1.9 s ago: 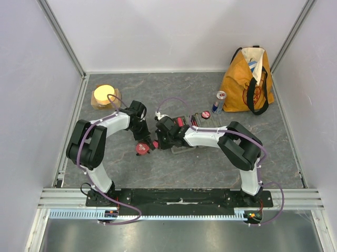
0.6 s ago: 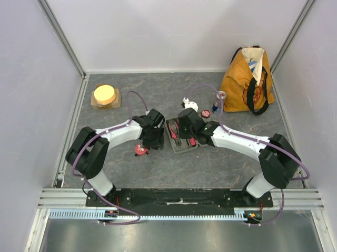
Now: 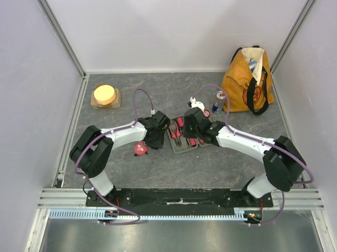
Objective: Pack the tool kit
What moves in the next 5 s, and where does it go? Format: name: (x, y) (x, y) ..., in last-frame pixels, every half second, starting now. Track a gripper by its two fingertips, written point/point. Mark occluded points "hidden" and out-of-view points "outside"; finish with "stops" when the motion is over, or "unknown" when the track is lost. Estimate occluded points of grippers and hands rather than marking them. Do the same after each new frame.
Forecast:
hex key set in red holder: hidden hidden (160, 136) hidden (153, 131) (153, 131) (153, 131) (155, 133) (157, 137) stops
robot's left gripper: (152, 146)/(160, 147) (155, 146)/(159, 146) (156, 142)/(161, 142) (158, 135)/(161, 134) (151, 131)/(157, 130) (144, 124)/(149, 122) (148, 123)/(150, 123) (152, 137)/(152, 136) (138, 136)/(139, 136) (123, 128)/(128, 125) (121, 131)/(126, 127)
robot's right gripper: (183, 132)/(185, 132) (182, 132)/(185, 132) (174, 135)/(177, 135) (162, 125)/(168, 125) (163, 130)/(168, 130) (163, 134)/(165, 134) (161, 138)/(162, 137) (162, 138)/(164, 137) (155, 134)/(165, 133) (155, 136)/(165, 136) (155, 135)/(165, 137)

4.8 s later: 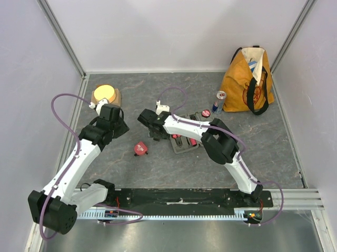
hex key set in red holder: (157, 137) (159, 136) (162, 136) (163, 135) (163, 135) (163, 135) (162, 135) (163, 133) (159, 123) (149, 107) (145, 99)
robot's left gripper: (121, 129)/(126, 126) (120, 131)/(126, 128) (121, 131)/(126, 128) (127, 132)/(133, 129) (128, 132)/(133, 130) (128, 133)/(133, 130) (128, 133)/(133, 130) (130, 133)/(136, 130) (134, 125)/(139, 122) (137, 113)/(144, 112) (135, 99)/(143, 98)
robot's right gripper: (155, 135)/(165, 137) (157, 135)/(164, 136) (158, 134)/(162, 134) (161, 126)/(164, 126) (156, 132)/(166, 130) (158, 135)/(168, 133) (160, 133)/(165, 132) (160, 133)/(165, 132) (161, 122)/(165, 122) (149, 106)/(152, 108) (145, 97)/(146, 99)

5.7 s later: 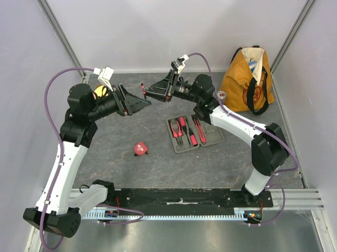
hex key set in red holder: (144, 91) (146, 95) (149, 99) (153, 101) (153, 101) (152, 98) hidden hidden hidden hidden hidden
robot's left gripper: (143, 101)/(150, 102) (138, 101)/(148, 103) (148, 104)/(156, 106) (147, 105)/(154, 106) (154, 107)/(154, 107) (152, 104)/(152, 104) (153, 98)/(153, 98) (155, 96)/(155, 96) (157, 99)/(157, 99) (154, 100)/(159, 103) (144, 105)/(156, 111)
robot's right gripper: (144, 90)/(144, 92) (146, 90)/(148, 92) (149, 100)/(153, 102) (151, 100)/(156, 102) (152, 99)/(156, 101) (150, 94)/(164, 101) (149, 86)/(163, 95) (152, 92)/(160, 97) (156, 95)/(158, 97) (158, 97)/(158, 97) (160, 97)/(160, 97)

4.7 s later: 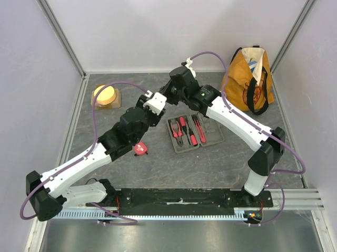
hex key set in red holder: hidden (173, 107) (188, 107) (205, 117) (207, 123) (207, 127) (203, 133) (199, 129) stops
open grey tool case: (195, 132) (195, 132) (195, 132) (195, 132) (195, 132) (193, 132) (180, 131) (178, 134) stops
robot's left gripper: (149, 101)/(160, 107) (141, 112)/(153, 117) (145, 123)/(157, 122) (163, 142)/(170, 140) (167, 139)/(172, 137) (170, 133)/(171, 133) (156, 131)/(156, 131) stops
robot's right gripper: (158, 95)/(158, 95) (169, 100)/(169, 100) (187, 111)/(187, 111) (204, 119)/(204, 119) (205, 122)/(205, 122) (205, 126)/(205, 126) (202, 135)/(202, 135) (197, 130)/(197, 130) (197, 133)/(197, 133) (196, 134)/(196, 134) (193, 133)/(197, 133)

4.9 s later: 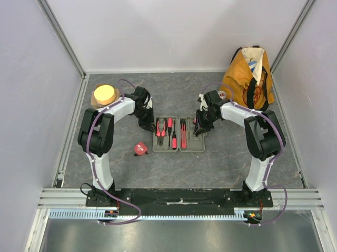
red tape measure: (141, 149) (141, 149) (141, 149) (141, 149) (141, 149) (141, 149) (141, 149) (141, 149) (140, 148) (139, 147) (136, 143)
robot's left gripper: (155, 132)/(156, 132) (156, 131)/(157, 131) (157, 131)/(157, 131) (157, 131)/(157, 131) (157, 131)/(157, 131) (157, 131)/(157, 131) (149, 115)/(154, 113) (133, 131)/(134, 130) (138, 141)/(138, 141) (135, 141)/(135, 141) (131, 147)/(131, 147)
robot's right gripper: (194, 133)/(196, 133) (194, 132)/(201, 133) (201, 130)/(206, 130) (206, 125)/(206, 125) (202, 126)/(202, 126) (201, 128)/(201, 128) (193, 111)/(198, 111) (154, 133)/(157, 132) (148, 156)/(149, 155) (147, 148)/(149, 147) (143, 135)/(151, 131)

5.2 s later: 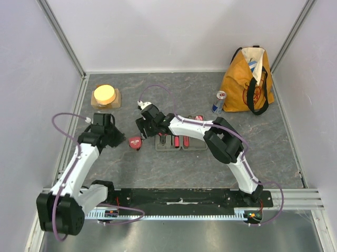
red tape measure: (135, 142) (135, 144) (135, 144) (135, 142) (133, 137) (150, 132) (172, 127) (190, 129) (194, 136) (198, 140) (200, 143)
robot's left gripper: (125, 138)/(125, 138) (103, 126)/(105, 123) (103, 129)/(105, 126) (103, 130)/(105, 128) (103, 131)/(106, 128) (111, 132)/(113, 129) (129, 141)/(132, 139) (135, 143)/(137, 140) (137, 141)/(139, 139) stops
robot's right gripper: (142, 136)/(152, 131) (124, 146)/(139, 138) (130, 144)/(143, 139) (130, 143)/(141, 139) (129, 139)/(139, 134) (147, 105)/(157, 101) (174, 113)/(184, 110) (184, 127)/(194, 125) (191, 137)/(201, 135) (194, 142)/(204, 140) (194, 140)/(204, 139)

